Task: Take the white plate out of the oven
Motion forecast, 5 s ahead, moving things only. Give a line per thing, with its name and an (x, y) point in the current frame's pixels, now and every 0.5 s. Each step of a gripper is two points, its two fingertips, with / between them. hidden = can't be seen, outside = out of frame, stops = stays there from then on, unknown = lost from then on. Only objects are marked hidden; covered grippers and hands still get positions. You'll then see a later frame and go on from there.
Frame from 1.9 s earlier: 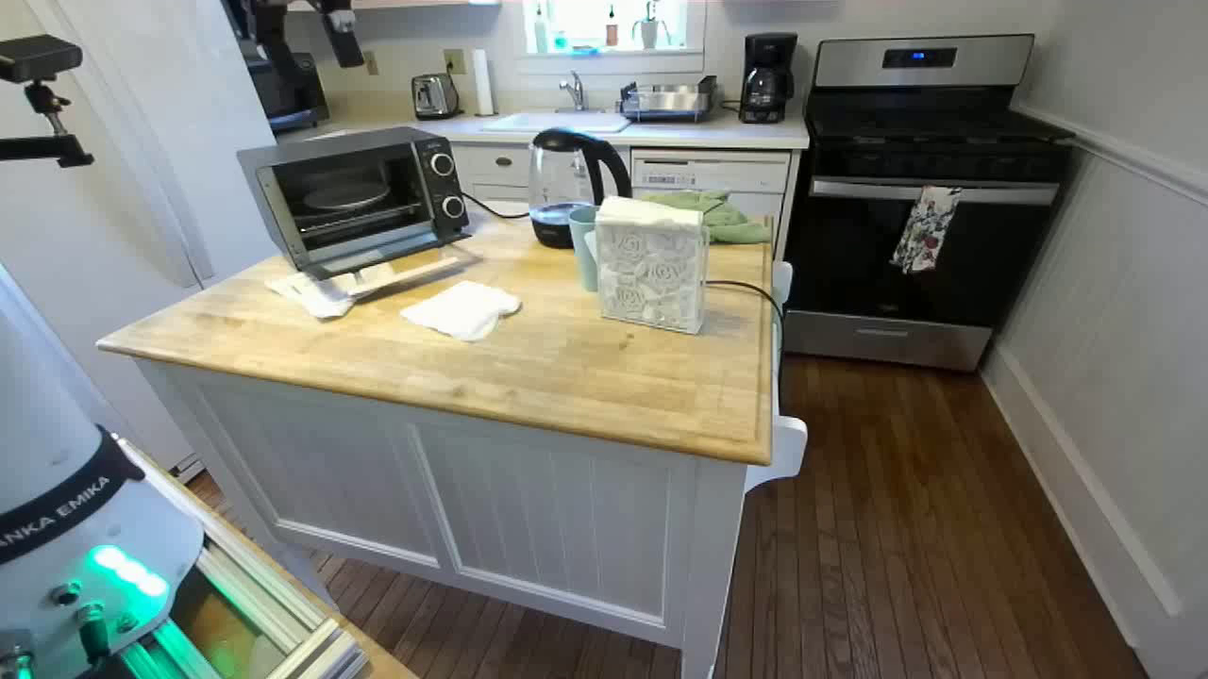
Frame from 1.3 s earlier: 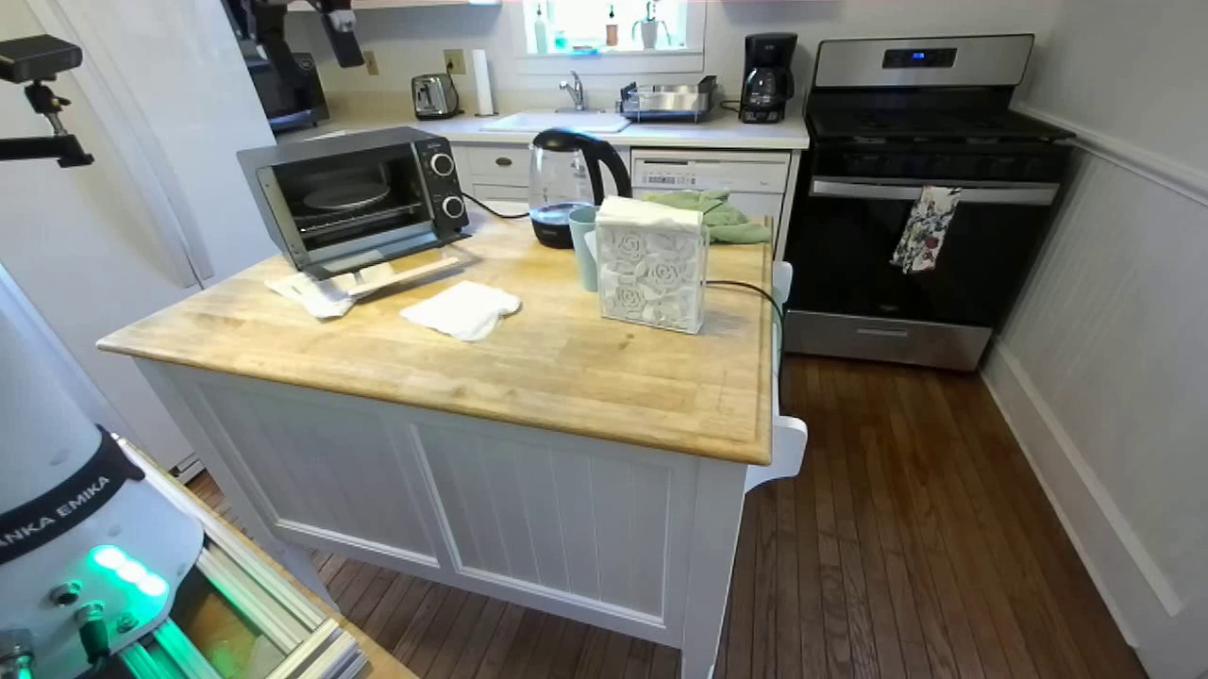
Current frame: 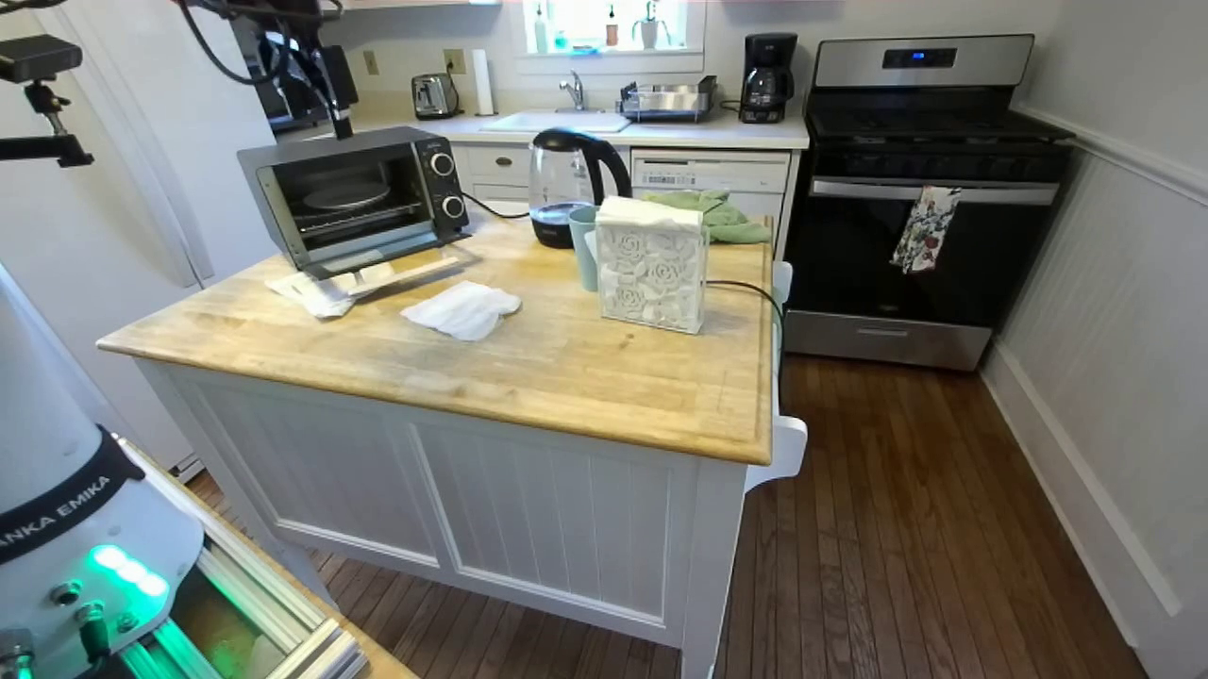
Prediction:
gripper: (344, 136)/(303, 118) (363, 181)/(332, 156) (364, 187)/(332, 164) (361, 190)/(332, 162) (380, 197)/(355, 159) (377, 219)/(355, 179) (388, 217)/(376, 195) (393, 215)/(387, 203) (394, 215)/(388, 203) (395, 214)/(391, 206) (397, 216)/(395, 211)

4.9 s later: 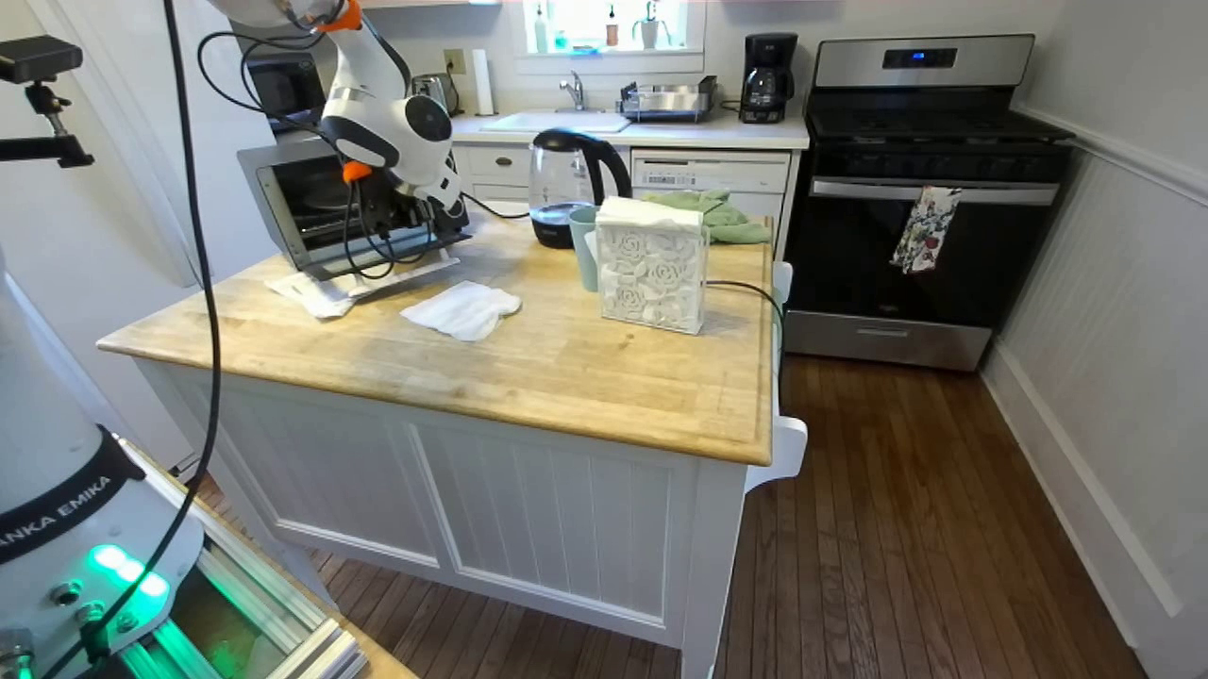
gripper: (397, 217)/(395, 211) (398, 216)/(396, 210) (400, 218)/(398, 213) (404, 220)/(402, 216) (406, 223)/(405, 218) (410, 238)/(403, 214) stops

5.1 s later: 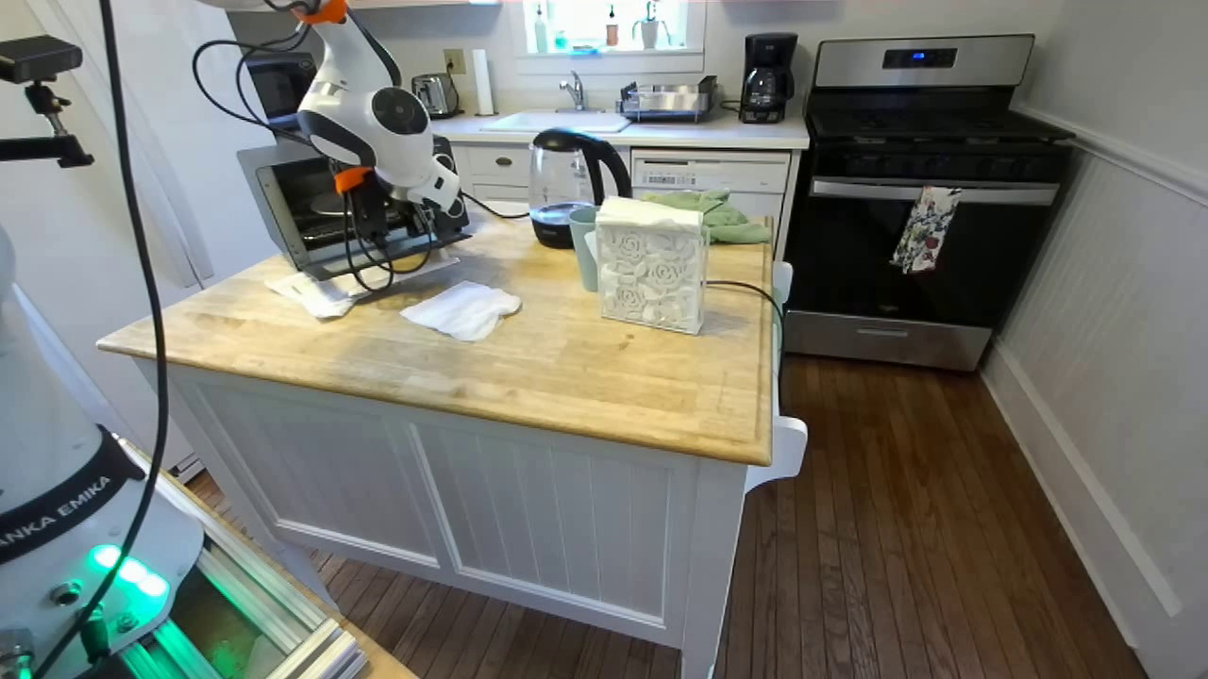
gripper: (412, 231)/(405, 216) (413, 232)/(403, 213) (413, 232)/(403, 211) (414, 230)/(403, 211) (418, 237)/(402, 211) (416, 218)/(396, 185) (412, 201)/(389, 166) (402, 204)/(375, 168) (389, 201)/(368, 172) (387, 209)/(369, 183) (387, 210)/(374, 191)

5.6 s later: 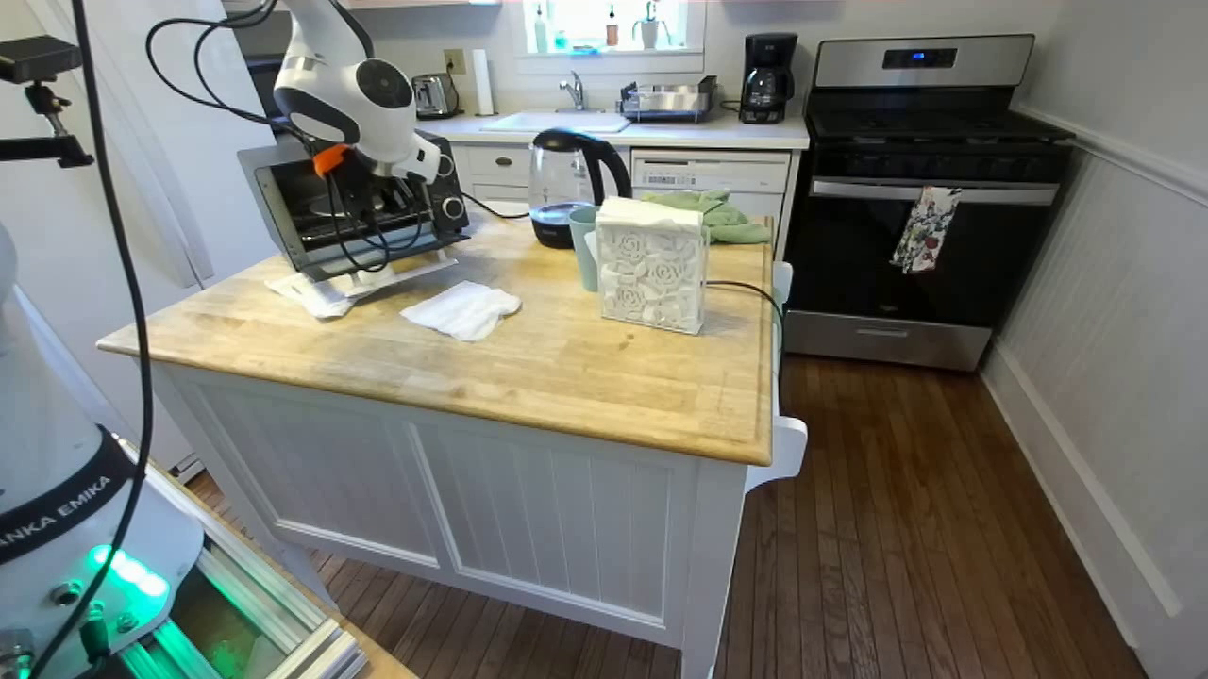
white plate: (353, 202) (353, 199) (353, 194) (354, 191) (363, 192) (389, 194) (444, 204) (502, 236) (524, 260) (523, 270) (521, 280)
gripper: (388, 209)/(377, 194) (383, 206)/(379, 201) (377, 195)/(376, 193) (382, 196)/(381, 194) (380, 196)/(379, 194) (391, 183)/(390, 180) (434, 209)/(434, 206) (485, 239)/(486, 236) (492, 281)/(494, 278) (504, 295)/(506, 292) (498, 289)/(500, 286)

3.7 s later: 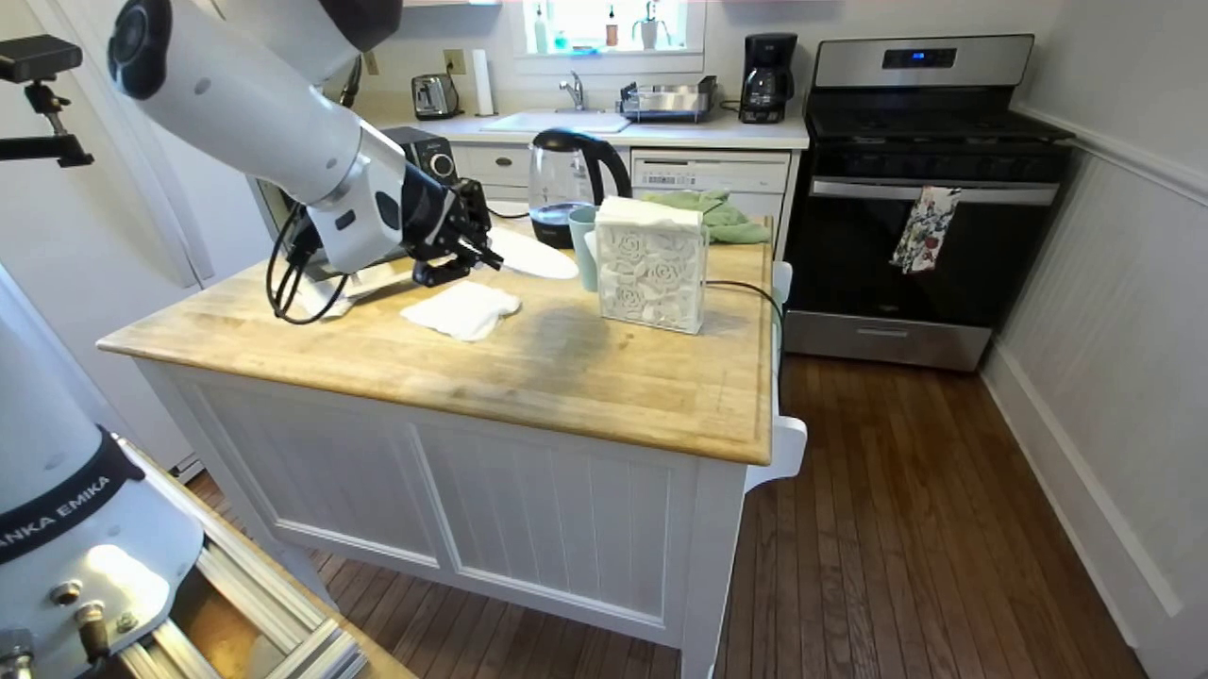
white plate: (525, 255) (523, 265) (522, 275) (519, 285) (521, 294) (524, 302) (524, 303) (529, 299) (540, 296) (550, 293) (552, 294)
gripper: (495, 263)/(496, 259) (494, 292)/(496, 288) (506, 292)/(508, 289) (492, 289)/(493, 286) (493, 296)/(495, 293) (494, 307)/(496, 304) (493, 309)/(494, 306) (501, 288)/(502, 285) (509, 286)/(510, 283) (523, 296)/(525, 294) (533, 304)/(534, 300)

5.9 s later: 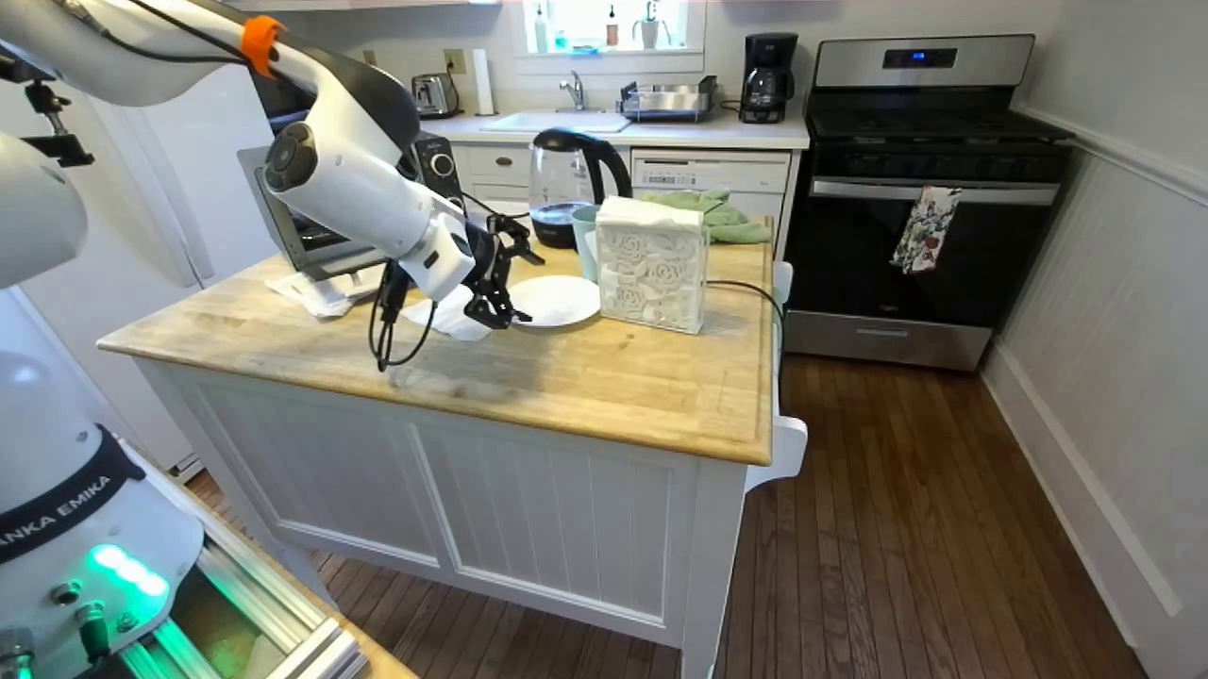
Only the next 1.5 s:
gripper: (525, 316)/(536, 265) (527, 313)/(538, 255) (533, 300)/(532, 241) (518, 276)/(498, 216)

